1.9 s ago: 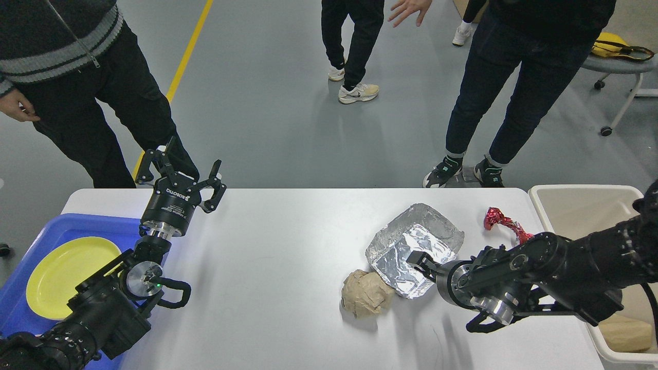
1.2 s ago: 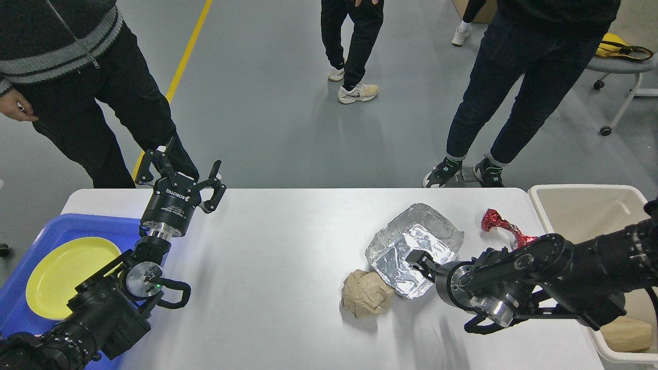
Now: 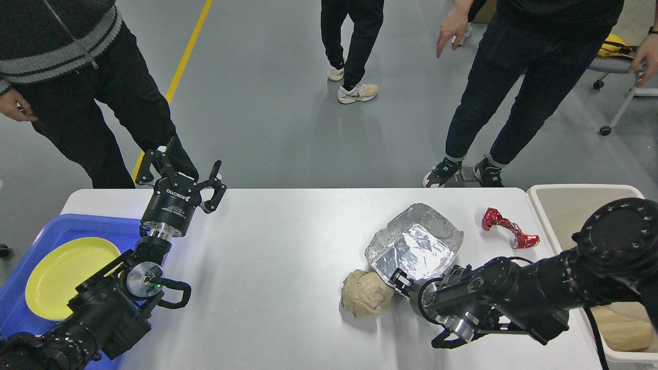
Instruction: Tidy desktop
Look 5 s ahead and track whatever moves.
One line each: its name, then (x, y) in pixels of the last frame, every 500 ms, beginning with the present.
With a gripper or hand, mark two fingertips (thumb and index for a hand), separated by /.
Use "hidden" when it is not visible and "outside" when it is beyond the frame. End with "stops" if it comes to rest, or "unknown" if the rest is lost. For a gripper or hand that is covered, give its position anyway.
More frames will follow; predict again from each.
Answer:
aluminum foil tray: (414, 250) (394, 251) (443, 201) (461, 143) (597, 188) (637, 229) (605, 260) (595, 271) stops
crumpled brown paper ball: (367, 294) (359, 309) stops
hand of person in black top on the right: (454, 48)/(438, 57) (467, 51)/(455, 63) (455, 48)/(443, 59) (460, 51)/(443, 61) (429, 19)/(414, 23) outside outside outside outside outside outside
hand of person in black top on the left: (631, 70)/(637, 84) (590, 63)/(589, 76) (578, 66)/(576, 79) (615, 76)/(626, 84) outside outside outside outside outside outside outside
robot's right gripper: (410, 288)/(410, 288) (408, 289)/(408, 289) (455, 257)/(455, 257) (487, 181)/(487, 181) (657, 207)/(657, 207) outside outside (654, 231)/outside (599, 145)/(625, 180) (541, 102)/(574, 132) (452, 193)/(493, 218)

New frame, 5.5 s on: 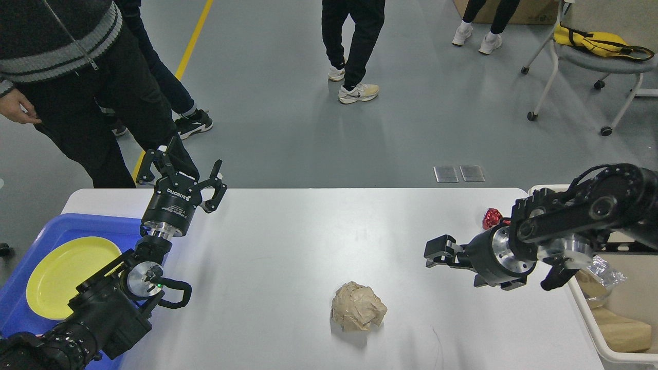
hand of person in grey sweater on the right: (36, 112)/(40, 121) (38, 110)/(42, 120) (38, 108)/(42, 117) (39, 106)/(44, 115) (40, 106)/(44, 114) (46, 105)/(50, 113) (61, 103)/(65, 111) (77, 99)/(81, 108) (110, 103)/(113, 111) (168, 115)/(171, 123) (246, 114)/(247, 124)
robot's right gripper: (430, 258)/(473, 275) (413, 270)/(456, 286) (440, 240)/(479, 259) (479, 227)/(521, 225) (488, 228)/(527, 218) (496, 233)/(534, 220) (493, 228)/(532, 218) (495, 234)/(529, 221) (497, 231)/(525, 220) (508, 231)/(519, 226) (520, 231)/(520, 231)

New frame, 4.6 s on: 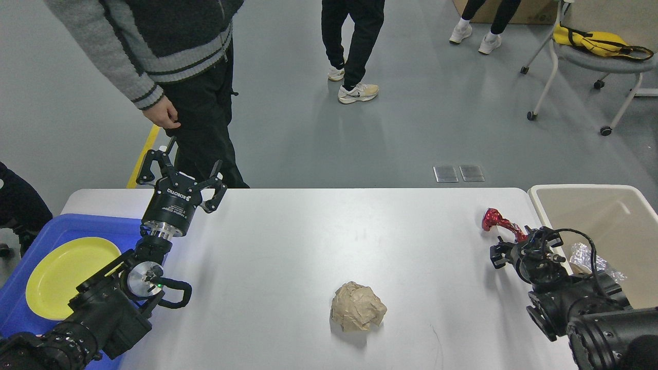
crushed red can: (511, 228) (513, 229) (561, 211) (557, 206) (539, 221) (630, 248) (607, 296) hidden hidden hidden hidden
hand of person in grey sweater on the right: (176, 117)/(179, 125) (255, 113)/(255, 123) (293, 85)/(290, 96) (324, 69)/(320, 81) (345, 71)/(342, 82) (354, 87)/(352, 98) (380, 111)/(377, 122) (404, 119)/(400, 130) (450, 114)/(445, 124) (497, 106)/(507, 111) (540, 103)/(548, 109)
robot's right gripper: (509, 231)/(519, 228) (523, 231)/(523, 231) (544, 214)/(544, 214) (601, 198)/(601, 198) (532, 222)/(532, 222) (648, 233)/(648, 233) (615, 275)/(656, 306) (592, 239)/(628, 270) (468, 234)/(511, 255) (412, 286)/(459, 298) (361, 291)/(401, 317)

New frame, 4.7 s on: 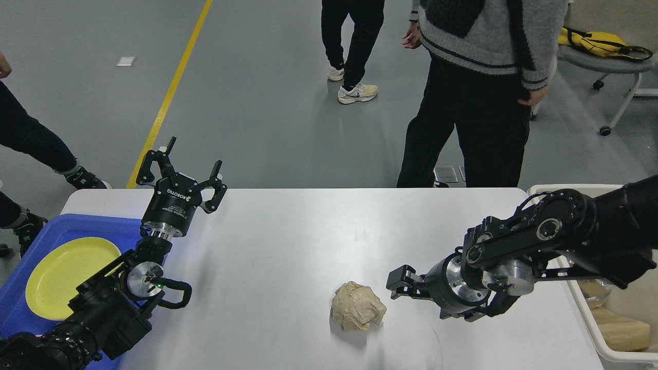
crumpled brown paper ball: (358, 306) (358, 306) (358, 306) (357, 307) (358, 309) (361, 311) (394, 299) (452, 271) (502, 247) (588, 271) (615, 319)
hand of person in grey sweater on the right: (518, 101)/(532, 105) (556, 105)/(559, 112) (593, 109)/(586, 119) (617, 82)/(611, 90) (625, 55)/(624, 63) outside outside outside outside (541, 34)/(535, 43) (535, 36)/(530, 45)
hand of person in black top on the left: (2, 72)/(4, 77) (13, 61)/(16, 67) (23, 50)/(28, 57) (10, 51)/(18, 59) outside outside outside outside outside outside outside
robot's right gripper: (393, 292)/(437, 310) (346, 289)/(382, 317) (330, 289)/(362, 318) (344, 289)/(377, 315) (365, 299)/(365, 299) (365, 303)/(365, 303) (390, 290)/(390, 290) (449, 247)/(449, 247) (456, 207)/(456, 207) (607, 248)/(607, 248) (648, 275)/outside

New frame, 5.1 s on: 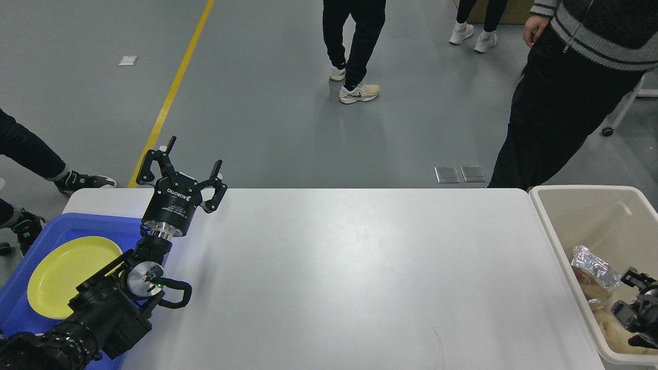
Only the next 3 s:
hand of person in grey sweater on the right: (534, 37)/(528, 45) (493, 43)/(489, 51) (469, 63)/(464, 71) (473, 103)/(467, 112) outside outside outside
hand of person in black top on the left: outside outside outside (39, 12)/(45, 21) (115, 8)/(121, 15) (192, 4)/(197, 10) (258, 3)/(262, 8)
robot's right gripper: (648, 276)/outside (648, 237)/outside (634, 189)/outside (550, 81)/(579, 113) (509, 109)/(540, 137) (521, 94)/(505, 135) (517, 128)/(478, 152)

